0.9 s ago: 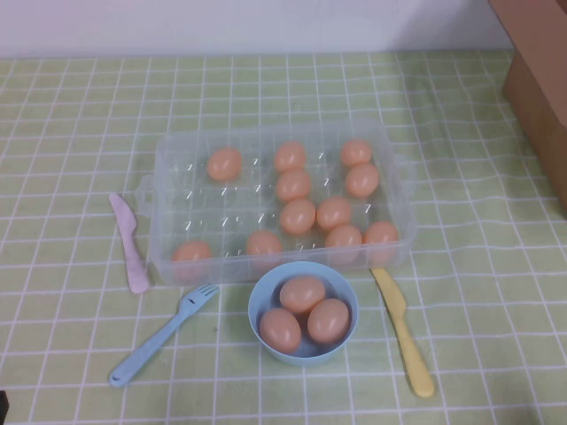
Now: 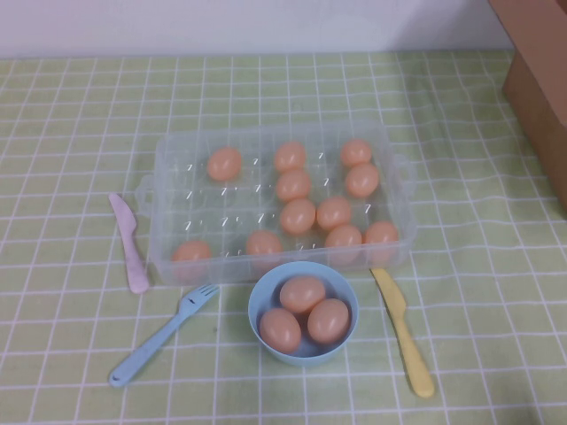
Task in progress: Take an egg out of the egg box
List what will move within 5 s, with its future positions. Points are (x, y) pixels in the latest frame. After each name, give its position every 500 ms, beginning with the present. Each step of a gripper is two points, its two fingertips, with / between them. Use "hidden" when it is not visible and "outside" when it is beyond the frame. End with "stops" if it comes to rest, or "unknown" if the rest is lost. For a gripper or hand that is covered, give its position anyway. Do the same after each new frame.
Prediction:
brown egg: (298, 217) (298, 217) (298, 217) (298, 217) (298, 217) (298, 217) (298, 217) hidden hidden (315, 336) (313, 336)
robot's left gripper: outside (55, 362)/(55, 362) (68, 288)/(68, 288) (183, 203)/(183, 203) (261, 207)/(280, 224) (284, 203)/(312, 222) (288, 208)/(308, 222) (277, 152)/(300, 170) (296, 312)/(318, 336) (310, 288)/(342, 321) (313, 280)/(324, 291)

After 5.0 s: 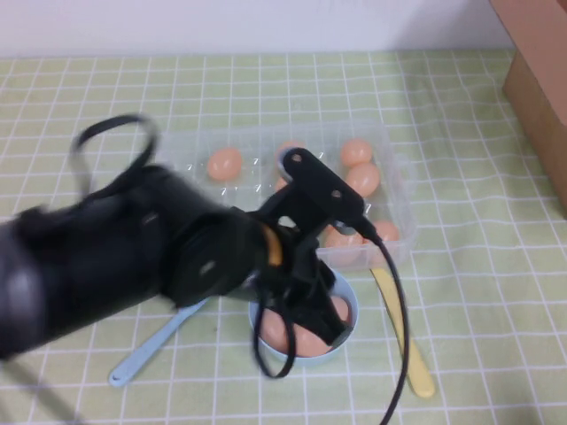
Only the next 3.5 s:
robot's left gripper: (313, 280)/(324, 291) (262, 261)/(262, 261) (240, 257)/(240, 258) (147, 258)/(147, 258) outside outside outside outside

